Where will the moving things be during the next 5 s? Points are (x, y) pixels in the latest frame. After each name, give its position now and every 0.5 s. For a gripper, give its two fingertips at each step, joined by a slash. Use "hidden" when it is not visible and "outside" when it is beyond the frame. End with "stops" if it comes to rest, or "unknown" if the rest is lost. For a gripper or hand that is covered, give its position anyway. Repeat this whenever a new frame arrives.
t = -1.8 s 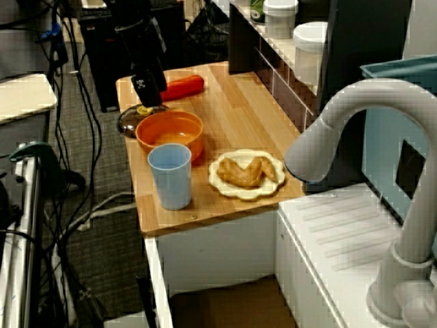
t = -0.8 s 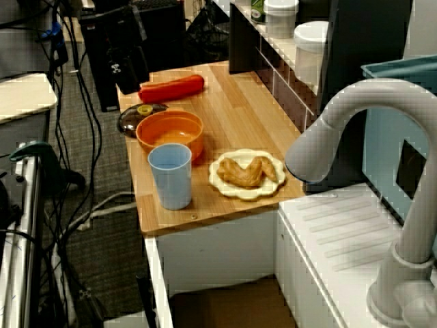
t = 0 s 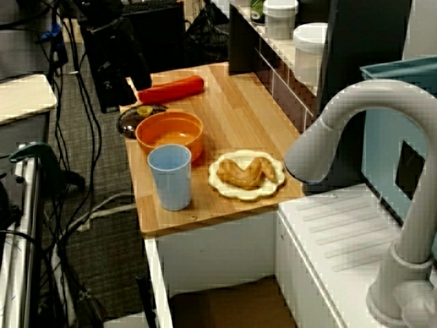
glass lid with yellow knob: (145, 121) (145, 121) (145, 121) (145, 121) (144, 120) (145, 120) (146, 119) (148, 118) (151, 107) (144, 74) (133, 70)
black robot gripper: (126, 103)/(144, 88) (131, 119)/(151, 102) (136, 123)/(158, 106) (138, 122)/(160, 105) (137, 118)/(159, 101) (138, 116)/(157, 101) (140, 115)/(156, 104) (142, 115)/(154, 106) (143, 102)/(155, 94) (136, 71)/(149, 64) (125, 64)/(138, 57)

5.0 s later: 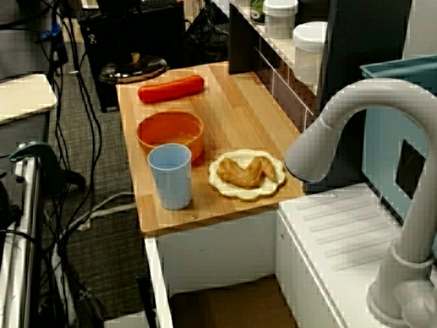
glass lid with yellow knob: (133, 70) (148, 86) (158, 100) (162, 107) (166, 118) (165, 121) (165, 121) (164, 122) stops
black robot gripper: (125, 64)/(138, 57) (138, 80)/(151, 72) (148, 96)/(161, 86) (153, 103)/(165, 93) (157, 114)/(170, 104) (156, 117)/(168, 107) (156, 116)/(168, 106) (153, 113)/(167, 100) (149, 109)/(167, 94) (148, 106)/(167, 89) (160, 111)/(175, 91)

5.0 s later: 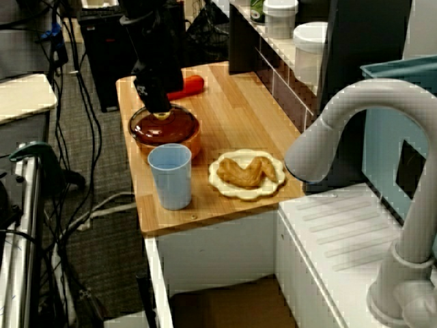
blue plastic cup: (171, 176) (171, 176) (171, 176) (171, 176) (171, 176) (171, 176) (171, 176) (183, 139) (195, 101) (208, 64) (221, 53)
black robot gripper: (160, 111)/(175, 91) (161, 114)/(176, 93) (161, 123)/(175, 101) (164, 141)/(177, 117) (166, 156)/(178, 130) (166, 168)/(178, 139) (169, 177)/(182, 149) (181, 134)/(191, 112) (192, 91)/(200, 76) (204, 48)/(209, 39) (217, 39)/(220, 31)

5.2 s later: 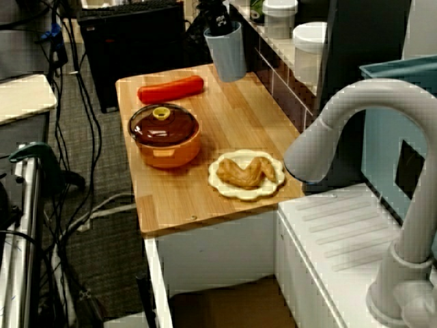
blue plastic cup: (227, 51) (219, 70) (207, 99) (206, 103) stops
black robot gripper: (222, 39)/(225, 31) (216, 60)/(218, 51) (204, 92)/(207, 81) (205, 96)/(207, 85) (206, 98)/(210, 86) (204, 95)/(207, 77) (203, 90)/(206, 70) (187, 80)/(195, 64) (162, 92)/(177, 77) (149, 110)/(167, 94) (146, 123)/(166, 106)

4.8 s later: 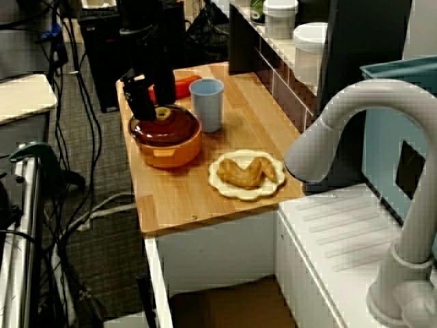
glass lid with yellow knob: (163, 124) (164, 126) (171, 126) (170, 125) (160, 99) (151, 67) (155, 59) (160, 63) (164, 81) (167, 96) (169, 102)
black robot gripper: (146, 120)/(166, 103) (149, 125)/(168, 109) (160, 124)/(174, 112) (161, 121)/(173, 111) (152, 94)/(164, 85) (143, 62)/(156, 55) (147, 55)/(159, 48) (152, 59)/(164, 52) (156, 76)/(167, 67) (159, 87)/(170, 76) (160, 96)/(172, 82)

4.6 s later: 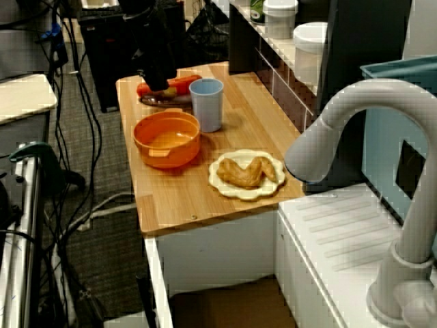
glass lid with yellow knob: (168, 99) (169, 103) (170, 108) stops
toy chicken wing: (247, 172) (247, 172) (247, 172) (247, 172) (247, 172) (247, 172) (247, 172) (247, 172) (247, 172) (247, 166) (247, 163)
black robot gripper: (159, 90)/(170, 77) (160, 98)/(173, 83) (161, 106)/(175, 89) (170, 116)/(185, 97) (188, 127)/(202, 106) (210, 142)/(218, 119) (223, 159)/(228, 133) (223, 171)/(230, 146) (223, 183)/(232, 158) (222, 181)/(229, 160) (221, 180)/(227, 161)

